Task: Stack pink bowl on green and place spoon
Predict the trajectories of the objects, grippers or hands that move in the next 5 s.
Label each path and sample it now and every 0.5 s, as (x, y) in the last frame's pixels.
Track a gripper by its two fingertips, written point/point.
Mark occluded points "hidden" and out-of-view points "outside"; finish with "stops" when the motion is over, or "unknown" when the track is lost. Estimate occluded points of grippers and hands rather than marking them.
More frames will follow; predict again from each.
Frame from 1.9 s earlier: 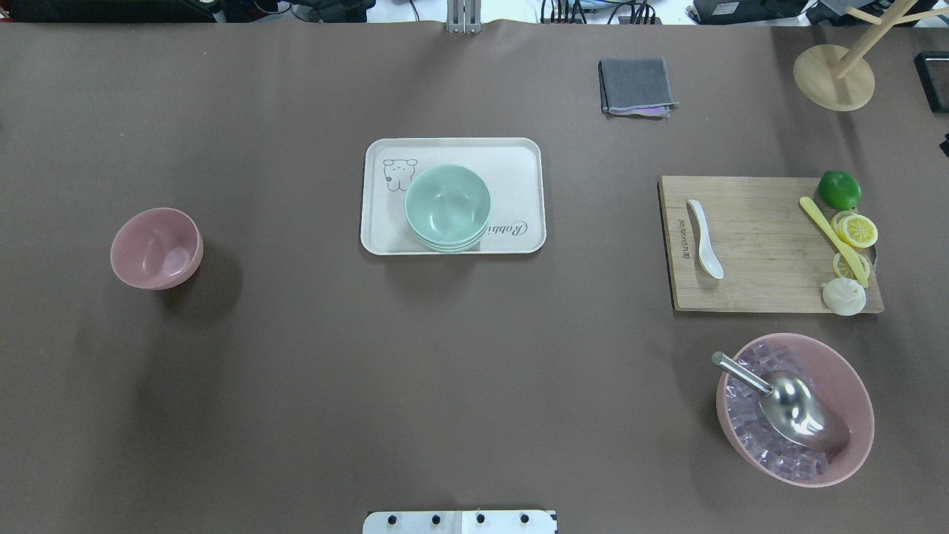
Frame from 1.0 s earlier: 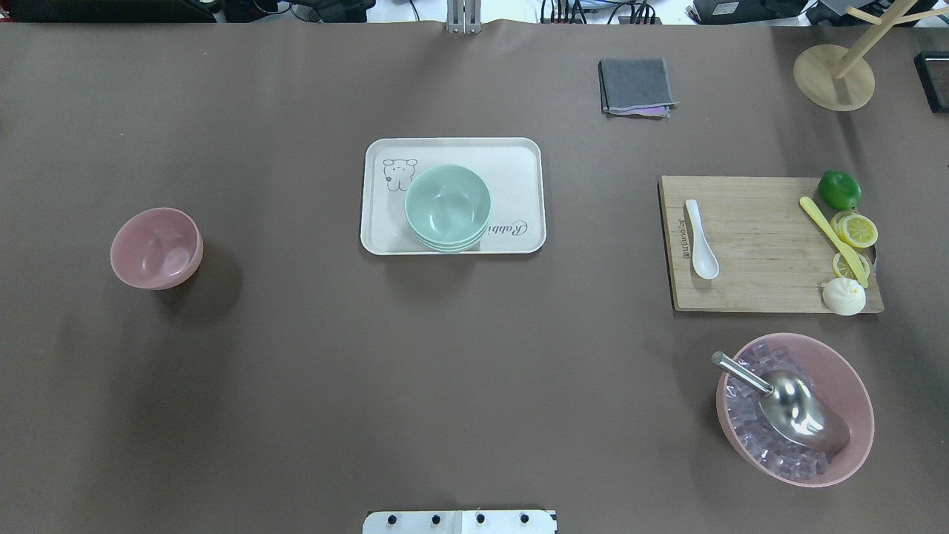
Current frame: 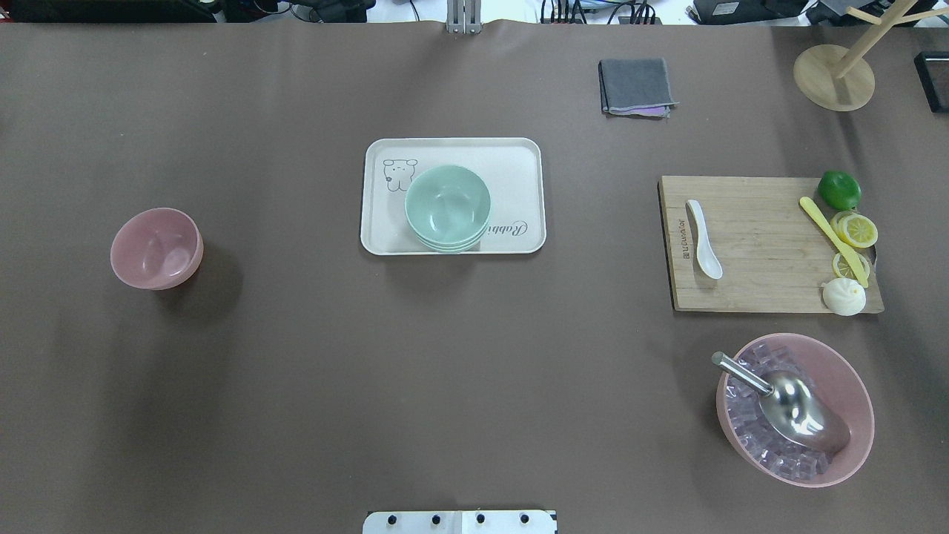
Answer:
small pink bowl: (156, 248) (156, 248) (156, 248) (156, 248) (158, 247) (179, 240) (288, 178) (362, 170) (415, 171) (432, 187) (446, 200)
white ceramic spoon: (704, 245) (704, 245) (704, 245) (704, 245) (704, 245) (704, 245) (704, 245) (704, 245) (702, 245) (696, 245) (673, 237)
robot's left gripper: outside outside (1, 200)/(53, 209) (81, 222)/(129, 233) (101, 240)/(134, 247) (139, 238)/(142, 239) (249, 187)/(251, 187) (338, 173)/(340, 173) (378, 183)/(381, 183) (395, 191)/(397, 191) (385, 203)/(421, 194)
robot's right gripper: outside (929, 181)/outside (818, 195)/(869, 195) (764, 200)/(816, 200) (753, 202)/(804, 202) (747, 200)/(798, 202) (695, 211)/(746, 215) (672, 231)/(723, 232) (675, 237)/(722, 237) (687, 239)/(702, 239) (679, 223)/(682, 223)

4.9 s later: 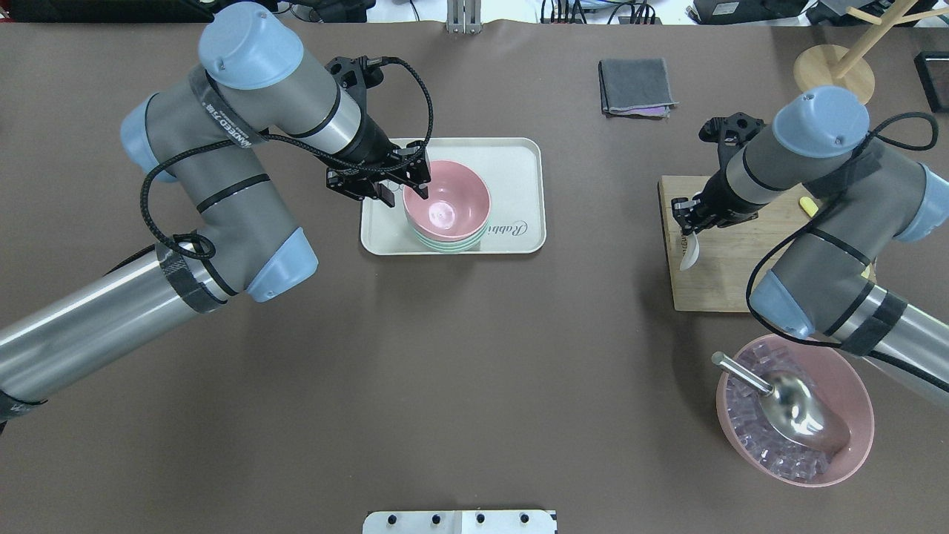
white ceramic spoon: (691, 245) (606, 208) (542, 197) (489, 201) (450, 203) (461, 199) stops
robot's left gripper: (392, 200)/(420, 194) (295, 208)/(348, 195) (164, 216)/(214, 212) (142, 219)/(193, 216) (141, 220)/(191, 216) (100, 217)/(152, 216) outside/(44, 218) outside outside outside outside
robot's right gripper: (685, 231)/(689, 231) (623, 183)/(627, 184) (504, 193)/(508, 195) (452, 194)/(457, 196) (454, 185)/(462, 189) (536, 153)/(586, 174) (776, 151)/(829, 153) (916, 181)/outside (935, 185)/outside (944, 179)/outside (947, 180)/outside

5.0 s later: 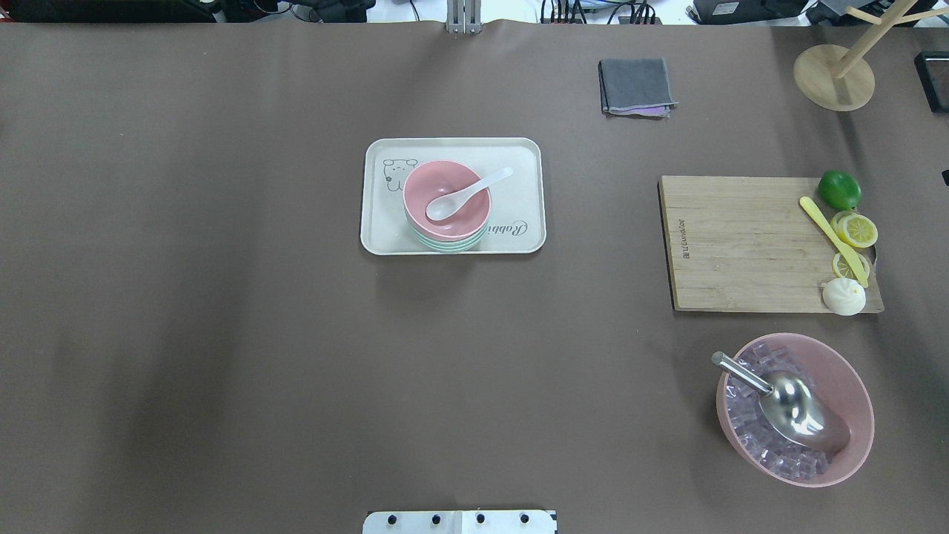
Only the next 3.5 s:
robot's right gripper: (947, 180)/outside (948, 180)/outside outside (947, 190)/outside (925, 193)/outside (915, 189)/outside stops

